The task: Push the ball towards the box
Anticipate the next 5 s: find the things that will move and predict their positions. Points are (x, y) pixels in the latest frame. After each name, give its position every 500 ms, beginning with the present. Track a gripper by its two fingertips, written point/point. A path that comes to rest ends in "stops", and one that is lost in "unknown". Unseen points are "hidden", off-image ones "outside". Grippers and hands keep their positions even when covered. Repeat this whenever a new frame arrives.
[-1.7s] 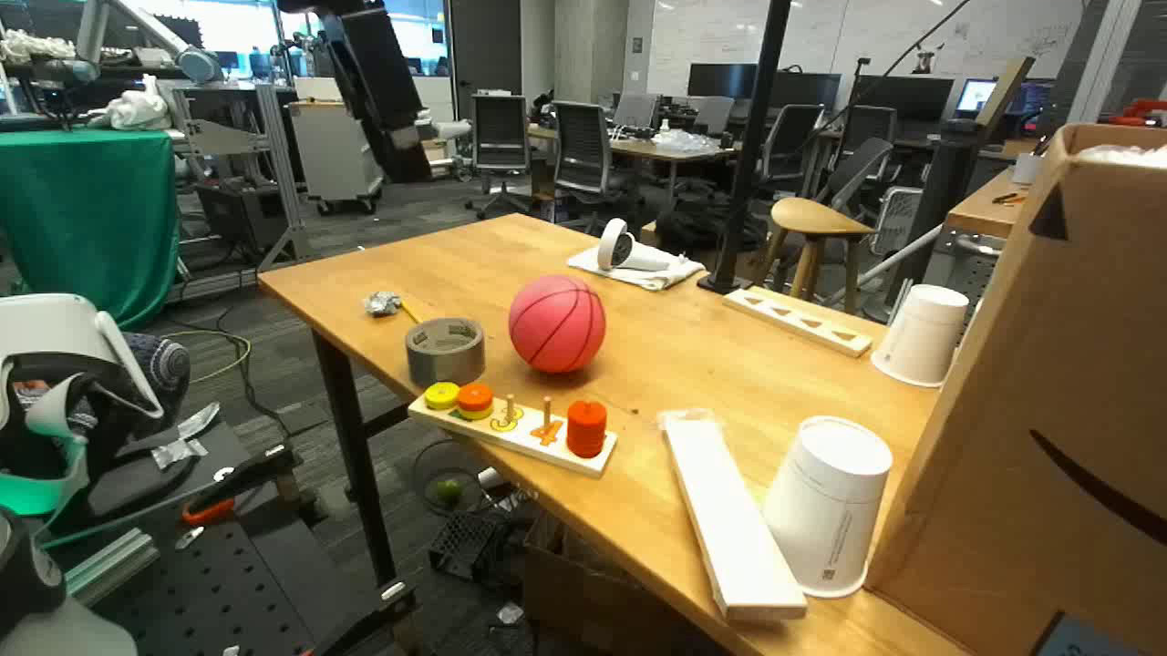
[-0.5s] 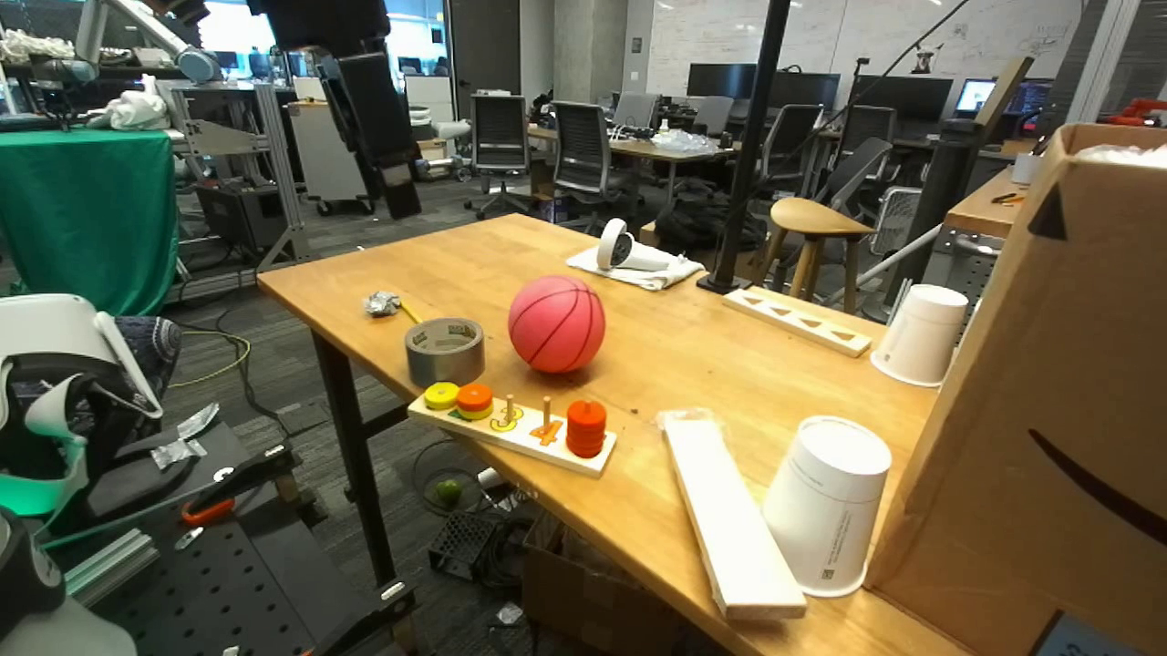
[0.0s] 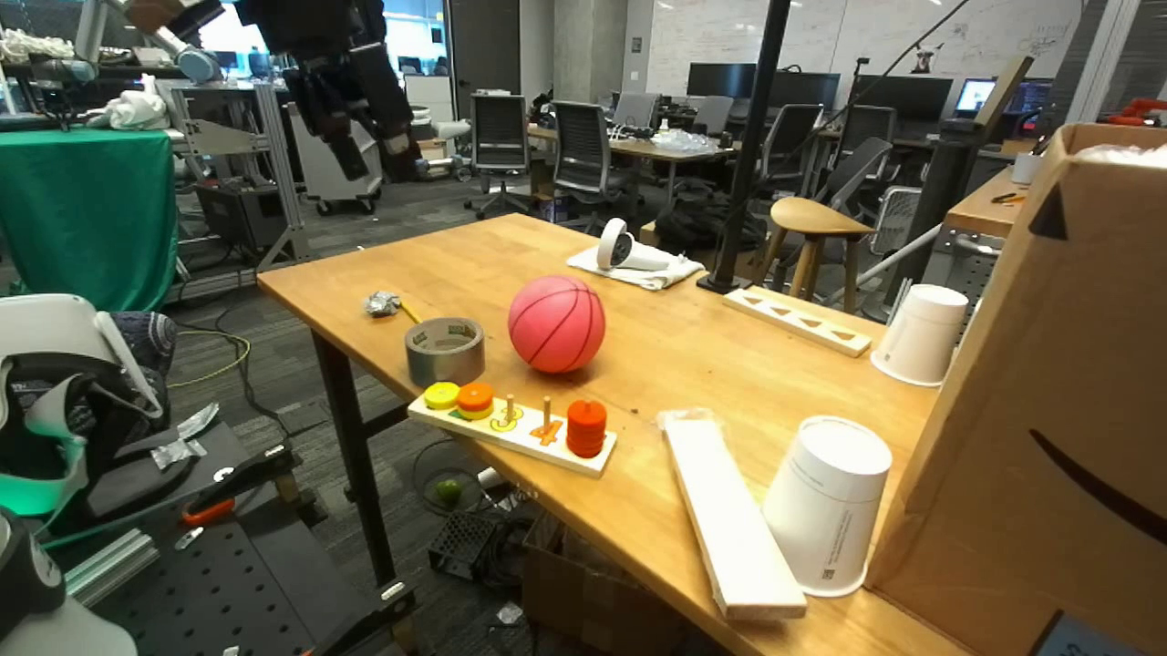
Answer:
pink basketball: (556, 324) (556, 324) (556, 324) (559, 325) (607, 333) (600, 336) (594, 339) (535, 332) (569, 327) (563, 324) (536, 332)
gripper: (407, 179)/(362, 178) (413, 208)/(354, 209) (419, 270)/(354, 263) (476, 302)/(410, 285) (578, 265)/(507, 249) (531, 214)/(456, 207) (447, 235)/(379, 227) (432, 319)/(366, 304) (509, 298)/(443, 292) (614, 226)/(543, 234) (480, 261)/(414, 254)

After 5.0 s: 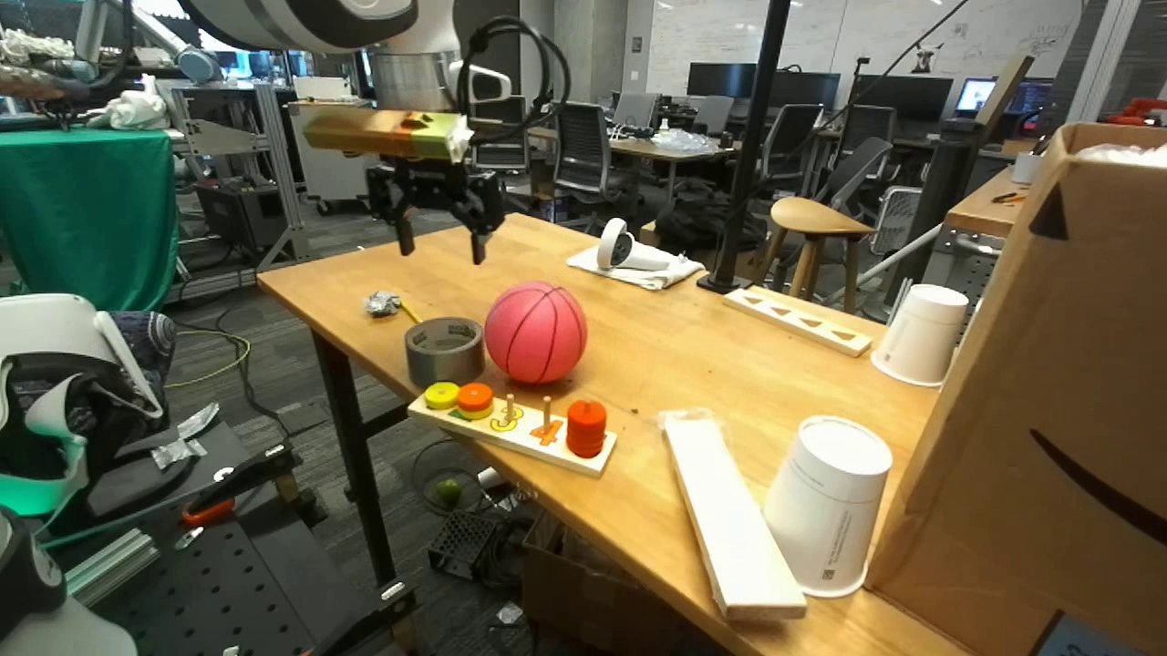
pink basketball: (536, 332) (541, 332) (580, 335) (620, 340) (655, 352) (624, 357) (598, 360) (601, 353) (604, 346) (626, 343) (678, 353)
gripper: (480, 261)/(414, 254) (388, 270)/(319, 262) (431, 302)/(367, 290) (599, 310)/(530, 312) (584, 216)/(515, 252) (502, 228)/(439, 263) (484, 285)/(415, 313) (472, 339)/(390, 356) (502, 330)/(424, 347) (574, 231)/(506, 267) (576, 259)/(507, 298)

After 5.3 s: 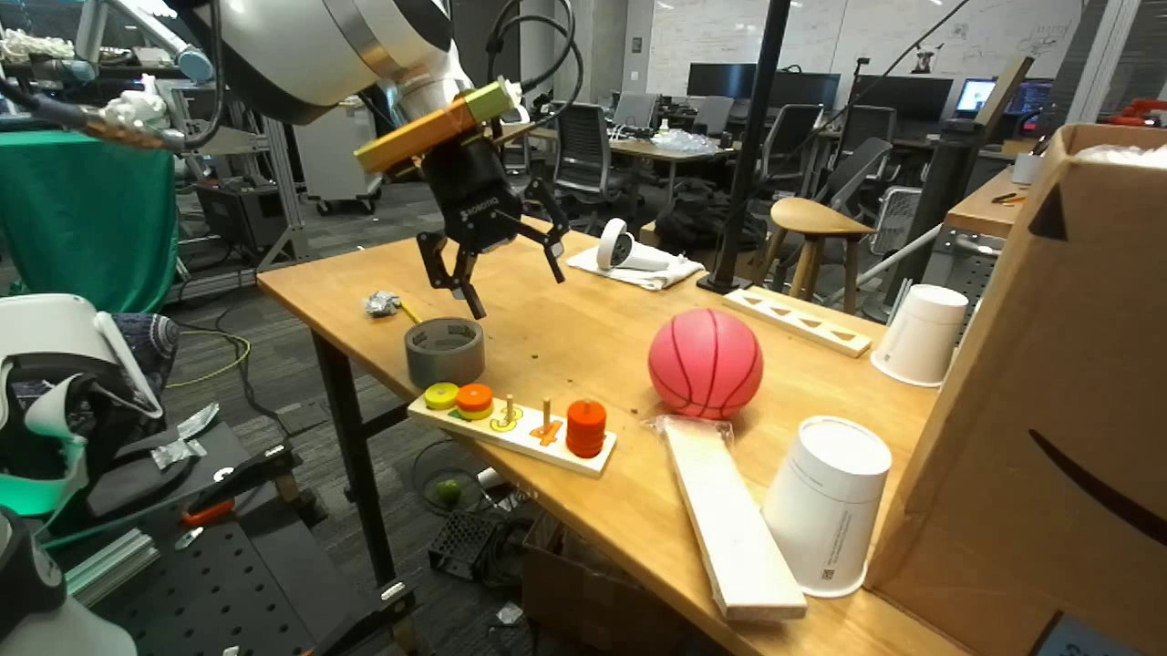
pink basketball: (706, 364) (687, 358) (667, 360) (668, 360) (681, 363) (707, 369) (743, 370) (738, 369) (713, 366) stops
gripper: (560, 281)/(487, 315) (544, 302)/(467, 331) (530, 337)/(449, 353) (543, 373)/(460, 376) (610, 366)/(529, 376) (639, 380)/(559, 381) (712, 347)/(624, 360) (682, 298)/(599, 315) (522, 289)/(455, 293) (505, 303)/(435, 302) (584, 324)/(512, 323)

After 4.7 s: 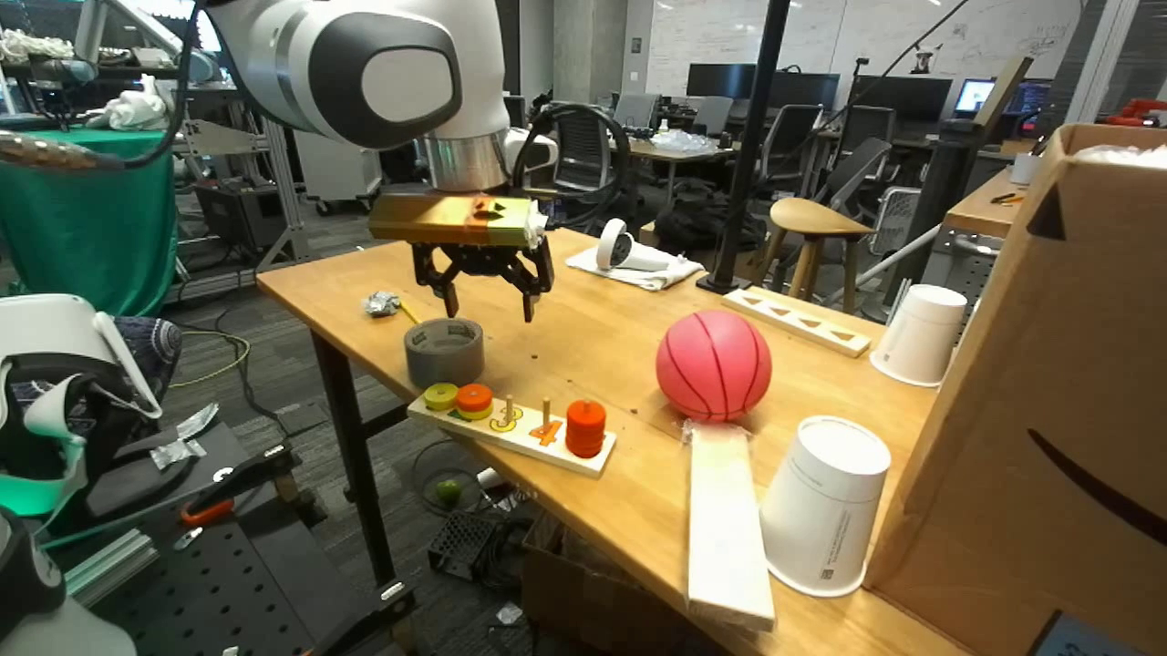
pink basketball: (713, 366) (713, 366) (713, 366) (713, 366) (713, 366) (714, 366) (715, 366) (715, 366) (715, 366) (730, 370) (763, 380)
gripper: (527, 317)/(457, 315) (648, 322)/(575, 324) (739, 290)/(659, 300) (633, 261)/(559, 280) (474, 244)/(411, 260) (453, 281)/(389, 294) (449, 290)/(386, 302) (479, 301)/(418, 302) (556, 305)/(498, 300) (617, 331)/(555, 326) (687, 340)/(616, 338)

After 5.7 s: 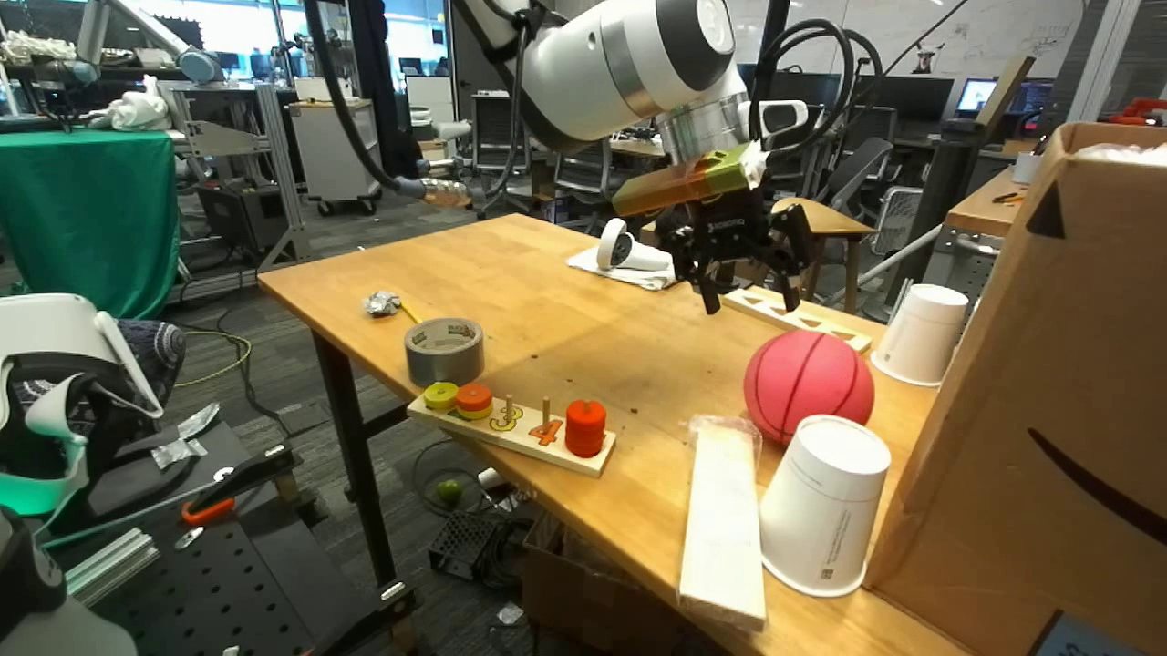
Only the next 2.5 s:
pink basketball: (808, 392) (838, 424) stops
gripper: (791, 308)/(717, 312) (765, 297)/(693, 302) (736, 285)/(667, 293) stops

